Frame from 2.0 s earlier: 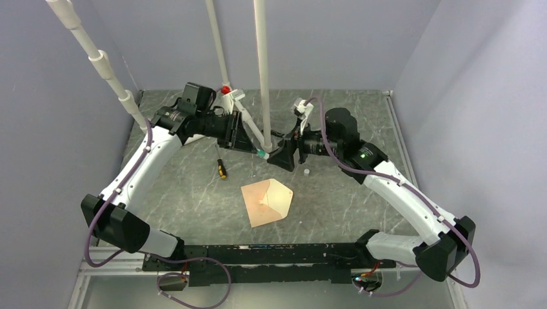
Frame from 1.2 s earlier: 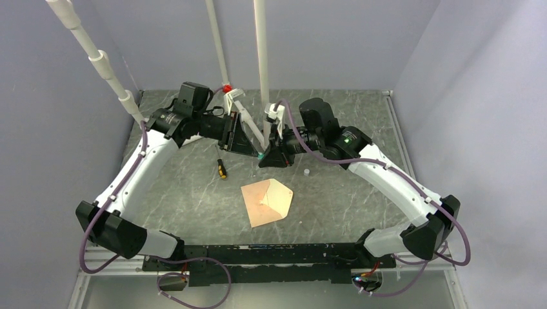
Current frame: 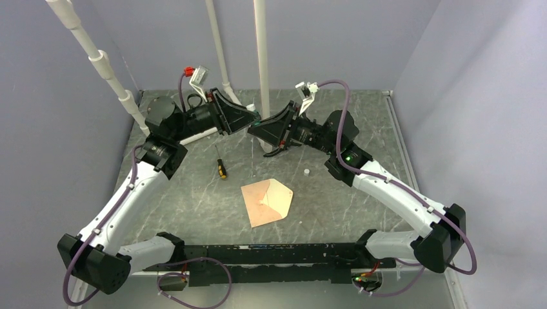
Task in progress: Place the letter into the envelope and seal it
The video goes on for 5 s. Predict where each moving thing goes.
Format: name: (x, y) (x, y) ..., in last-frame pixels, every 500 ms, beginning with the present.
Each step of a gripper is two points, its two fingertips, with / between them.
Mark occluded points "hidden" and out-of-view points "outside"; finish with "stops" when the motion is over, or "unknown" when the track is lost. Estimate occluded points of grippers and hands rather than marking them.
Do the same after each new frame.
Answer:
green and white glue stick: (255, 118) (258, 124) (253, 122) (248, 123) (247, 121) (246, 121) (250, 128) (257, 129) (258, 132) stops
robot's left gripper: (258, 113)/(260, 115) (263, 123)/(263, 125) (256, 118)/(257, 122) (250, 120)/(251, 124) (250, 121)/(251, 125) (249, 122)/(250, 126) (244, 116)/(251, 135) (256, 126)/(260, 138) (260, 136)/(261, 139) stops
robot's right gripper: (249, 128)/(250, 126) (256, 139)/(266, 126) (255, 113)/(268, 112) (250, 121)/(261, 122) (247, 119)/(258, 120) (245, 119)/(250, 120) (257, 121)/(259, 121) (260, 125)/(262, 125) (258, 127)/(268, 128) (262, 126)/(271, 124) (260, 129)/(263, 128)

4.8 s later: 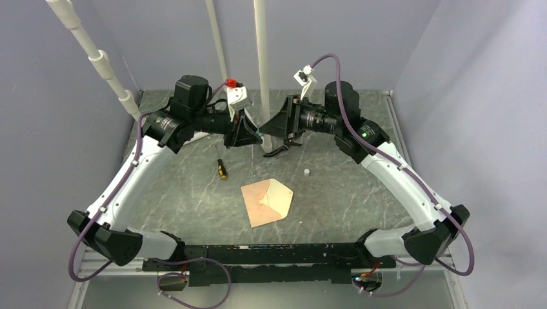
green and white glue stick: (259, 135) (260, 137) (262, 144) (261, 135) (260, 123) (260, 125) (261, 136) (263, 148) (262, 148) (260, 144) (259, 134)
robot's left gripper: (262, 137)/(262, 140) (262, 141)/(262, 144) (264, 150)/(263, 154) (264, 138)/(264, 142) (264, 128)/(265, 132) (260, 120)/(261, 124) (262, 141)/(262, 146) (264, 153)/(263, 156) (264, 154)/(263, 158) (264, 149)/(262, 153) (260, 137)/(261, 141)
robot's right gripper: (260, 128)/(267, 126) (262, 134)/(263, 133) (265, 144)/(264, 141) (263, 131)/(264, 128) (263, 123)/(264, 121) (260, 113)/(262, 113) (268, 128)/(280, 110) (269, 154)/(268, 134) (264, 147)/(263, 140) (261, 141)/(261, 134) (259, 125)/(259, 124)

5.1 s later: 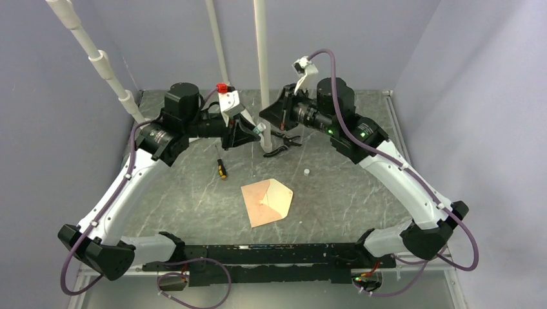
green and white glue stick: (258, 130) (260, 134) (259, 145) (257, 142) (254, 134) (255, 133) (256, 139) (256, 143) (258, 131) stops
robot's left gripper: (259, 132)/(260, 136) (263, 138)/(263, 142) (262, 150)/(260, 154) (261, 151)/(259, 156) (254, 121)/(255, 126) (255, 126)/(256, 130) (262, 148)/(261, 152) (261, 151)/(260, 155) (257, 124)/(259, 128) (263, 137)/(263, 141) (265, 141)/(265, 146)
robot's right gripper: (261, 112)/(262, 112) (259, 133)/(271, 113) (261, 153)/(261, 138) (258, 147)/(258, 142) (251, 113)/(253, 112) (247, 115)/(262, 109) (257, 144)/(260, 127) (252, 141)/(252, 139) (258, 113)/(260, 113) (274, 123)/(289, 109) (265, 131)/(271, 119)

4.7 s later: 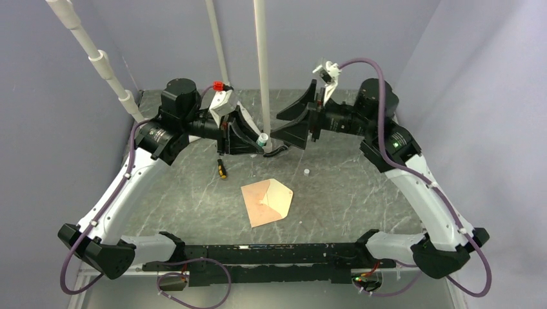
green and white glue stick: (261, 141) (259, 127) (255, 123) (255, 122) (261, 122) (265, 122) (263, 123) (260, 124) (258, 127) (258, 128) hidden
robot's left gripper: (265, 145)/(264, 150) (261, 128)/(263, 132) (256, 127)/(257, 131) (254, 124)/(257, 129) (254, 123)/(261, 140) (261, 127)/(264, 134) (262, 128)/(263, 131) (260, 129)/(262, 132) (259, 131)/(260, 134) (259, 131)/(260, 135) (246, 127)/(255, 149)
robot's right gripper: (271, 132)/(277, 115) (260, 116)/(270, 112) (255, 118)/(262, 119) (255, 117)/(258, 118) (269, 112)/(272, 113) (270, 113)/(273, 114) (267, 111)/(273, 115) (262, 120)/(266, 121) (257, 124)/(261, 125) (256, 125)/(259, 126) (272, 128)/(276, 128)

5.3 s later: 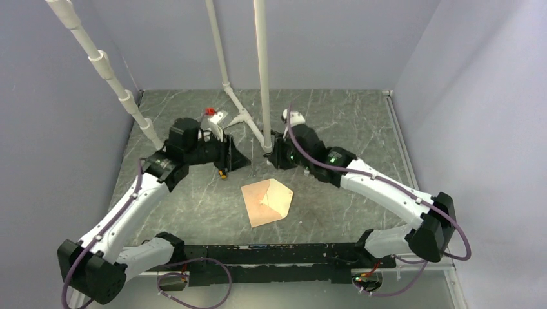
robot's left gripper: (244, 158)/(250, 161) (247, 181)/(247, 180) (250, 186)/(250, 186) (253, 195)/(253, 195) stops
robot's right gripper: (271, 158)/(276, 157) (258, 193)/(263, 191) (259, 199)/(264, 197) (258, 198)/(263, 196) (255, 198)/(260, 196) (258, 203)/(263, 201) (257, 201)/(262, 199) (259, 202)/(264, 200) (254, 199)/(259, 196) (255, 202)/(259, 200) (254, 197)/(259, 195)

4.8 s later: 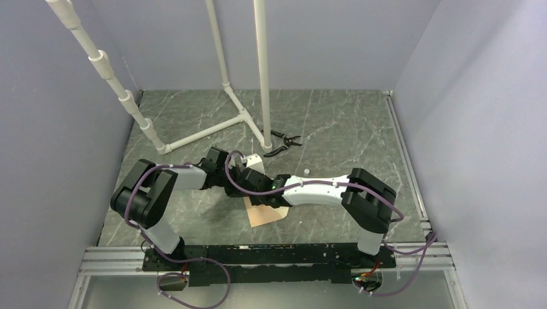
green and white glue stick: hidden hidden hidden hidden hidden hidden hidden (277, 175) (280, 167) (279, 161) (279, 158)
robot's left gripper: (253, 195)/(253, 195) (253, 195)/(253, 195) (253, 195)/(253, 195) (253, 195)/(253, 195) (253, 195)/(253, 195) (253, 195)/(253, 195) (252, 194)/(252, 194) (250, 181)/(253, 180) (228, 165)/(244, 161) (221, 162)/(241, 157) (223, 165)/(243, 160)
robot's right gripper: (254, 196)/(258, 194) (258, 202)/(263, 200) (258, 199)/(263, 197) (257, 198)/(262, 196) (257, 197)/(262, 195) (257, 202)/(262, 201) (262, 197)/(267, 195) (278, 176)/(283, 176) (277, 162)/(281, 164) (277, 158)/(280, 162) (280, 156)/(282, 160)

